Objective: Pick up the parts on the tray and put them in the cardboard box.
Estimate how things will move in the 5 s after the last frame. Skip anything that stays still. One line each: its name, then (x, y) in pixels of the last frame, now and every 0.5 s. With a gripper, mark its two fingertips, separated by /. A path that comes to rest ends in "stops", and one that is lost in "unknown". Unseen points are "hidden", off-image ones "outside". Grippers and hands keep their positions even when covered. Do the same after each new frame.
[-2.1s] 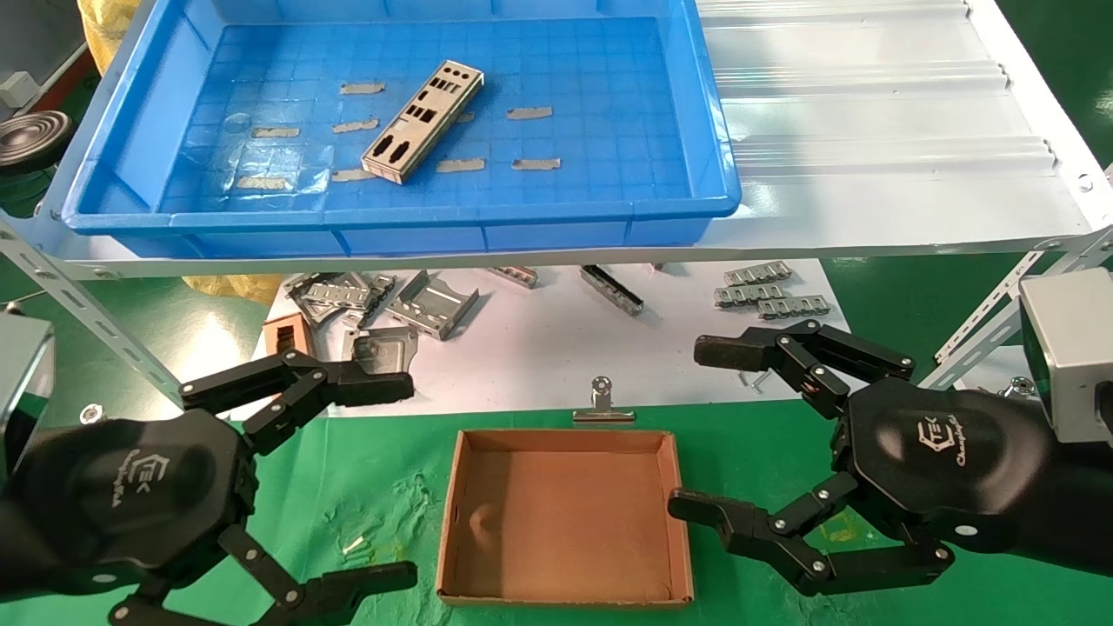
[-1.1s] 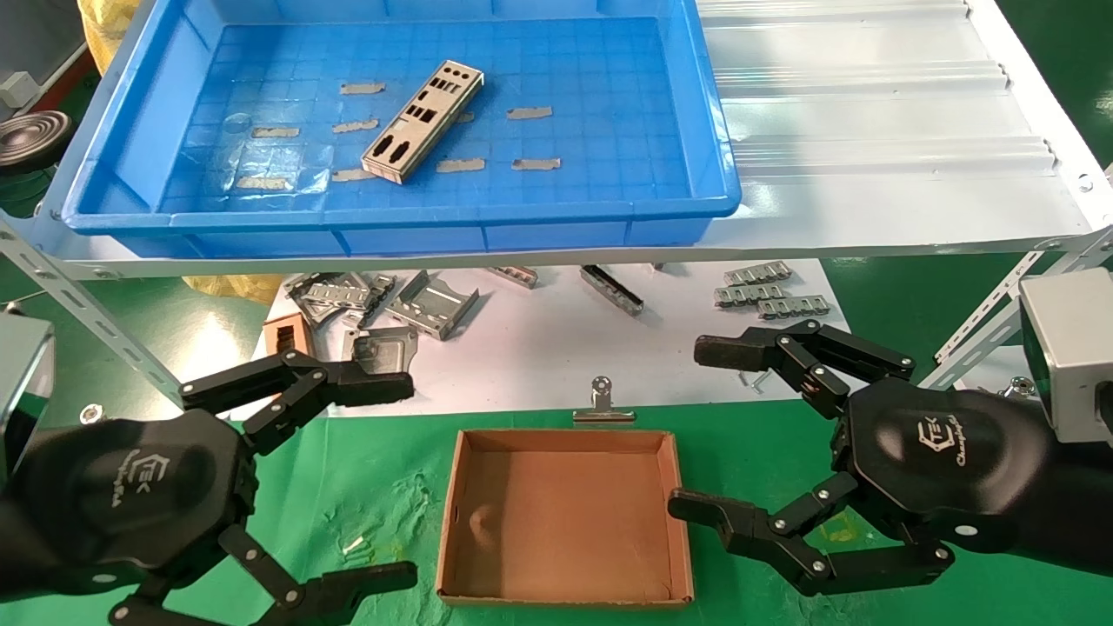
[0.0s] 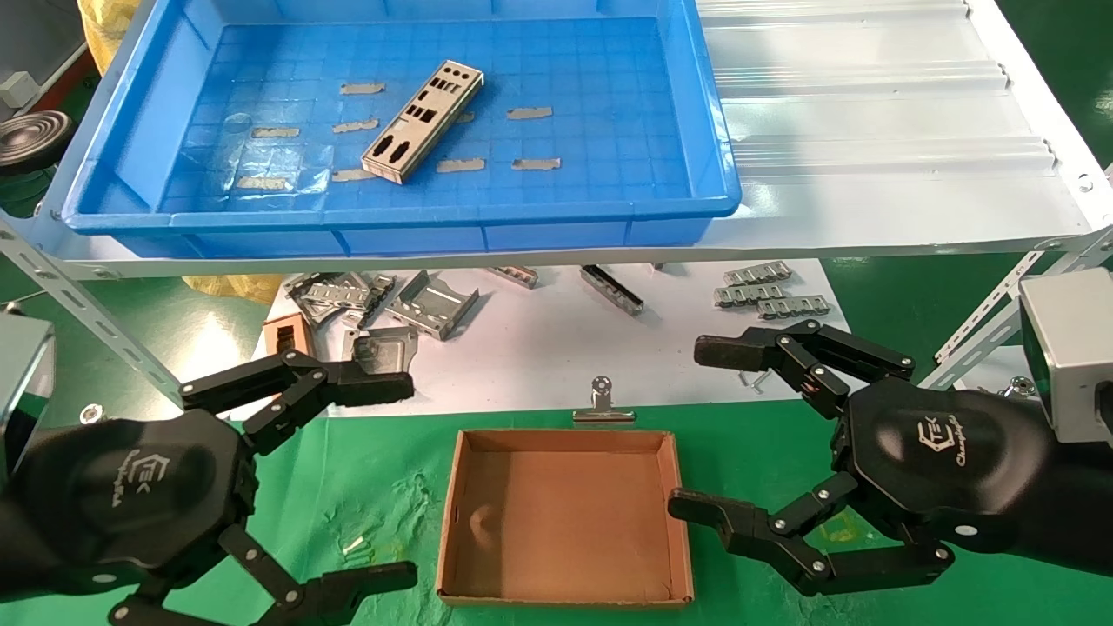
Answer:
robot's left gripper: (402, 557)/(401, 406) (402, 557)/(401, 406) (402, 557)/(401, 406) (402, 557)/(401, 406) (402, 553)/(401, 403) (410, 310)/(384, 212) (442, 119)/(397, 60) (457, 127)/(410, 78) (459, 122)/(409, 76) (450, 107)/(397, 67) (455, 104)/(404, 67)
robot's right gripper: (680, 499)/(695, 344) (679, 497)/(694, 345) (668, 477)/(682, 356) (657, 441)/(664, 381) (655, 416)/(657, 401) (655, 413)/(656, 405) (655, 413)/(656, 405) (655, 413)/(656, 405) (655, 423)/(658, 396) (659, 454)/(670, 371) (674, 488)/(688, 350)

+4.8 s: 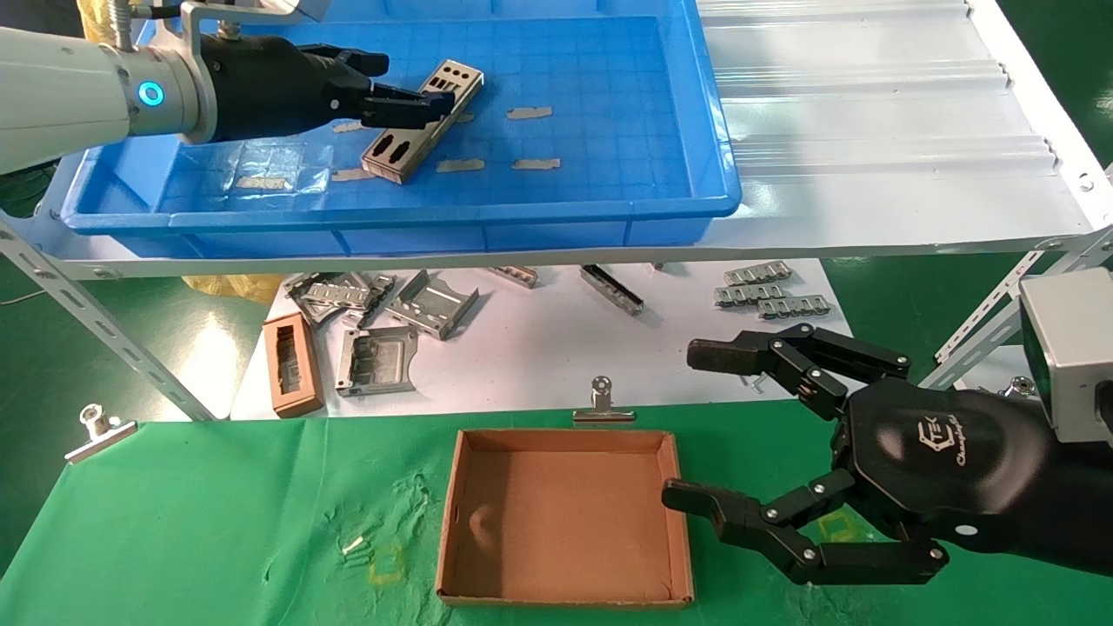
perforated metal plate: (423, 120) (423, 120) (423, 120) (421, 117) (417, 113) (416, 106) (402, 83) (431, 90) (438, 193) (456, 395) (520, 469)
robot's left gripper: (452, 103)/(400, 66) (459, 107)/(408, 68) (462, 112)/(411, 73) (461, 107)/(423, 77) (457, 96)/(436, 79) (456, 88)/(436, 72) (448, 61)/(427, 44) (474, 72)/(457, 50) (469, 196)/(461, 164) (485, 425)/(486, 386) (565, 481)/(566, 449)
robot's right gripper: (668, 477)/(682, 356) (679, 496)/(694, 345) stops

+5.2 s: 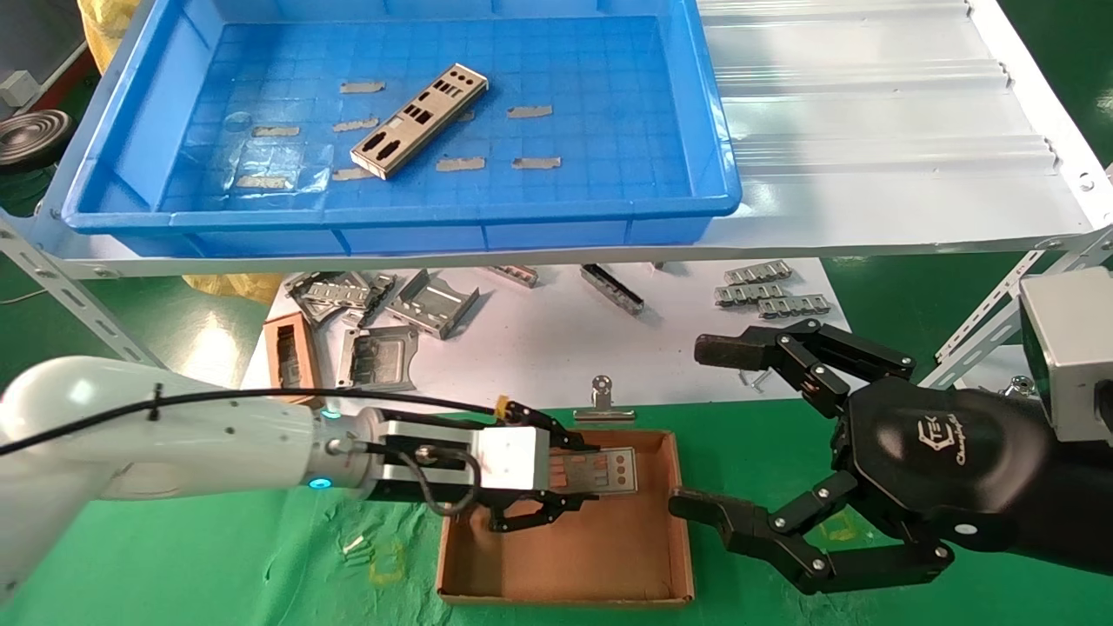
robot's left gripper: (580, 489)/(582, 459) (586, 496)/(588, 464) (591, 521)/(594, 469) (596, 567)/(592, 479) (585, 558)/(577, 459) (551, 533)/(540, 429) (500, 522)/(489, 407) (436, 537)/(431, 401) (396, 566)/(397, 410) stops

